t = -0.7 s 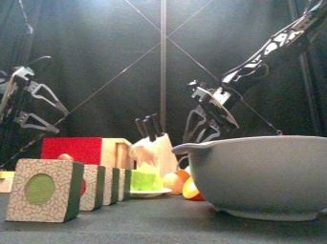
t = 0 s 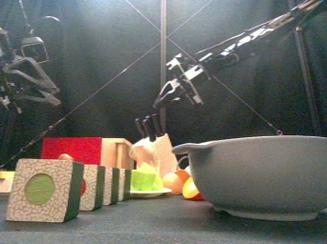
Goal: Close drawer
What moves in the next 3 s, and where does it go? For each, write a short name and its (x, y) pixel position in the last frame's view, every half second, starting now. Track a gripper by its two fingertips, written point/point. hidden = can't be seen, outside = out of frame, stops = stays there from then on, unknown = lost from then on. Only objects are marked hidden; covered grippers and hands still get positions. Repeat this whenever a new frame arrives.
robot's left gripper: (59, 110)/(54, 89) (53, 133)/(51, 115) (55, 137)/(55, 121) (57, 139)/(59, 125) (57, 140)/(58, 126) (51, 151)/(53, 138) (66, 145)/(70, 135)
robot's right gripper: (153, 104)/(154, 105) (115, 118)/(117, 119) (106, 122)/(108, 123) (104, 127)/(106, 128) (118, 129)/(120, 129) (122, 140)/(123, 140) (121, 141)/(123, 141)

